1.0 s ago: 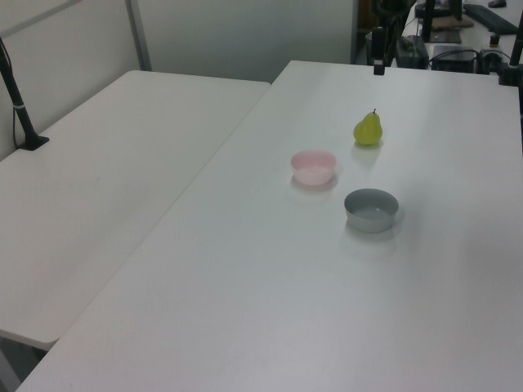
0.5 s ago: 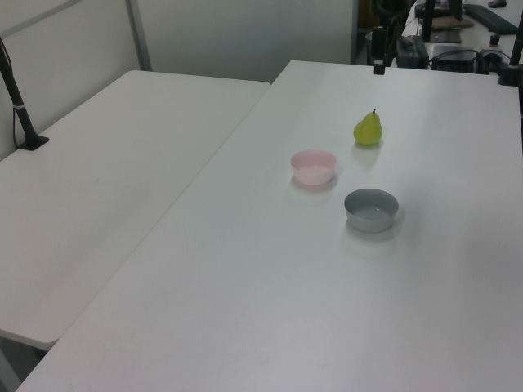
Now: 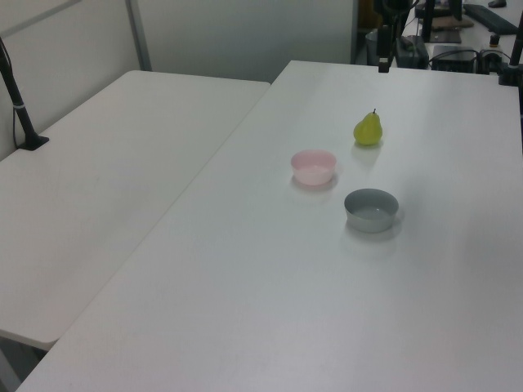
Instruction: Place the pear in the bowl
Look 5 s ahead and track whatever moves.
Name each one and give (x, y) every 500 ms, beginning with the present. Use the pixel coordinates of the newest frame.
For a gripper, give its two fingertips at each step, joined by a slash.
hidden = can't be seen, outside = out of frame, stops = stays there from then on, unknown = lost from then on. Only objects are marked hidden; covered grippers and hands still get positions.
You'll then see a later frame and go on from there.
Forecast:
green pear: (368, 131) (368, 131) (368, 131) (368, 129) (369, 128) (369, 128) (366, 111) (361, 88) (354, 75) (331, 96) (316, 129)
gripper: (391, 56)/(384, 72) (391, 56)/(387, 70) (380, 89)/(376, 106) (376, 106)/(373, 123) (376, 118)/(373, 135) (374, 123)/(372, 136) (372, 111)/(370, 124) (364, 86)/(360, 99) (366, 65)/(361, 77) (338, 91)/(331, 102) (324, 128)/(316, 141)

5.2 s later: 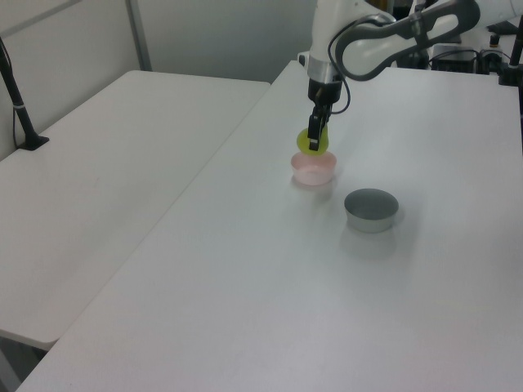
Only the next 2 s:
green pear: (313, 139) (314, 153) (312, 160) stops
gripper: (321, 136)/(314, 149) (321, 148)/(315, 162) (321, 146)/(314, 163) (324, 125)/(316, 143) (366, 76)/(354, 92)

